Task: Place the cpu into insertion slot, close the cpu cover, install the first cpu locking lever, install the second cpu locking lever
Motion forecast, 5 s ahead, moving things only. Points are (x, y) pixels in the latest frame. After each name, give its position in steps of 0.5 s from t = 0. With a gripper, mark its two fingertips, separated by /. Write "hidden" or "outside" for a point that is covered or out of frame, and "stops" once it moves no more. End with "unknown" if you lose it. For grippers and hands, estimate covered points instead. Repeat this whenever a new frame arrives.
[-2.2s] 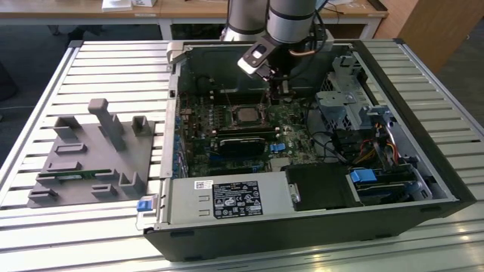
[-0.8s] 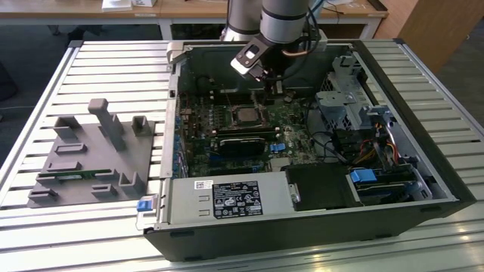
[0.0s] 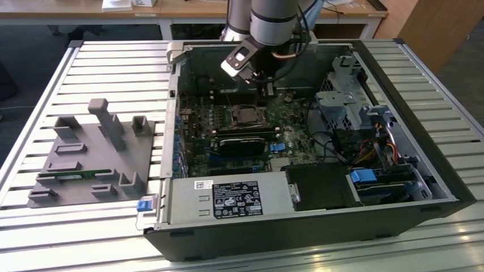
first metal CPU locking lever: (259, 112) (257, 113) (254, 115) (252, 117) (251, 119) (250, 121) stops
gripper: (261, 109)/(261, 109) (257, 112)/(257, 112) (251, 114)/(251, 114) (247, 115)/(247, 115) (243, 116)/(243, 116) (240, 118)/(240, 118) (240, 119)/(240, 119) (240, 120)/(240, 119) (240, 119)/(240, 119) (241, 117)/(241, 117) (244, 116)/(244, 116)

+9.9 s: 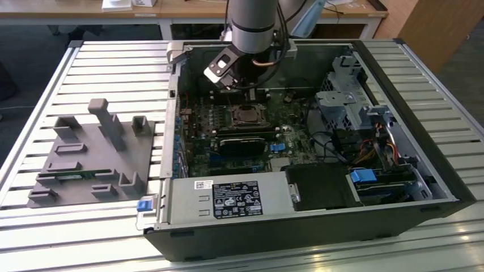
gripper: (246, 112)/(246, 112) (249, 112)/(249, 112) (250, 112)/(250, 112) (251, 111)/(251, 110) (251, 104)/(251, 104) (252, 98)/(252, 98) (253, 93)/(253, 93) stops

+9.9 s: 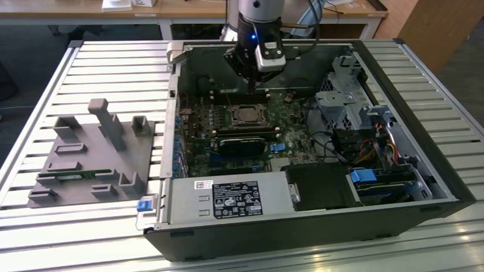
gripper: (251, 95)/(251, 95) (252, 96)/(251, 96) (252, 96)/(252, 96) (251, 96)/(251, 96) (251, 96)/(251, 96) (251, 97)/(251, 97) (250, 97)/(250, 97) (245, 98)/(245, 98) (238, 98)/(238, 98) (233, 99)/(233, 99) (226, 99)/(226, 99)

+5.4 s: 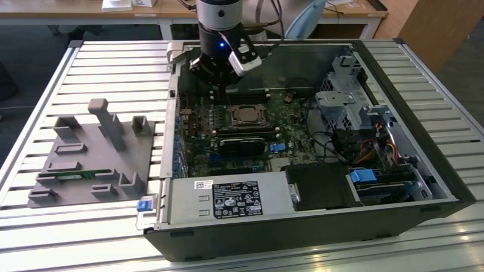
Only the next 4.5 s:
second metal CPU locking lever: (228, 98) (228, 98) (228, 98) (228, 98) (228, 98) (233, 99) (237, 99) stops
gripper: (223, 100)/(222, 100) (221, 99)/(221, 99) (220, 97)/(220, 97) (220, 96)/(220, 96) (221, 95)/(220, 95) (226, 95)/(226, 95) (235, 95)/(235, 95) (243, 96)/(242, 96) stops

